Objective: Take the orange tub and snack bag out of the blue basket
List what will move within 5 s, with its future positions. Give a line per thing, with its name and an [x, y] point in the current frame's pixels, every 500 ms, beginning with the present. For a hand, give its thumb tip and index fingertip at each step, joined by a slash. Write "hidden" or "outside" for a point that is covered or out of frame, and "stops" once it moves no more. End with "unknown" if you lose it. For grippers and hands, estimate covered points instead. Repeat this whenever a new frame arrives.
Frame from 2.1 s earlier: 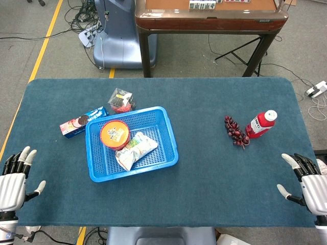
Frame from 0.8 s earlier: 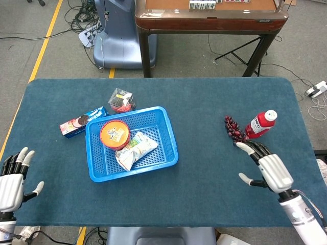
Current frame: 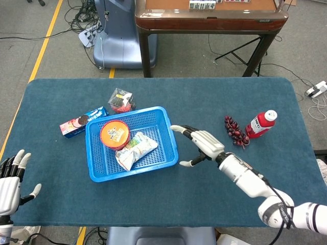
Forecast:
orange tub: [115, 135] [115, 135] [115, 135] [114, 136] [112, 137] [112, 135] [120, 127] [151, 112] [191, 109] [199, 125] [198, 139]
left hand: [40, 185]/[30, 154] [38, 185]/[28, 154] [35, 186]/[24, 155] [31, 186]/[19, 155] [28, 187]/[15, 156] [28, 188]/[15, 157] [30, 188]/[18, 157] [36, 186]/[26, 155] [39, 185]/[29, 154] [41, 185]/[31, 154] [42, 185]/[34, 154]
right hand: [180, 163]/[171, 127] [156, 159]/[146, 125] [141, 157]/[132, 124] [127, 153]/[121, 121] [119, 152]/[116, 121] [120, 147]/[117, 117] [129, 138]/[126, 108] [160, 126]/[159, 94] [196, 122]/[200, 91] [205, 135]/[208, 108] [209, 147]/[209, 117]

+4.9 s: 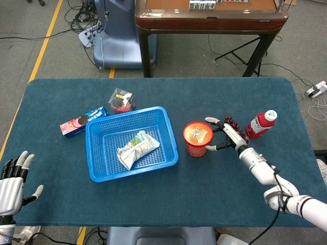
white snack bag: [137, 149] [137, 149] [137, 149] [137, 149] [137, 149] [136, 149] [135, 146] [149, 126] [184, 112] [182, 131] [182, 131]
left hand: [42, 186]/[33, 155] [44, 182]/[36, 151] [46, 183]/[39, 152] [40, 186]/[31, 155] [34, 189]/[23, 157] [33, 190]/[22, 158] [34, 190]/[23, 159] [36, 189]/[27, 158] [40, 188]/[31, 157] [40, 188]/[32, 157] [41, 186]/[33, 155]
right hand: [206, 147]/[206, 119] [222, 149]/[224, 112] [207, 158]/[198, 120] [163, 160]/[146, 129] [144, 155]/[131, 129] [138, 157]/[127, 137] [135, 150]/[130, 135] [151, 132]/[147, 115] [188, 115]/[187, 95] [199, 111]/[197, 81] [240, 124]/[239, 100]

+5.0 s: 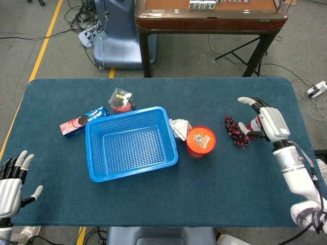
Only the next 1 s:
left hand: [41, 186]/[33, 155] [45, 184]/[37, 153] [48, 180]/[39, 149]
right hand: [240, 124]/[239, 100] [278, 164]/[281, 140] [290, 179]/[294, 155]

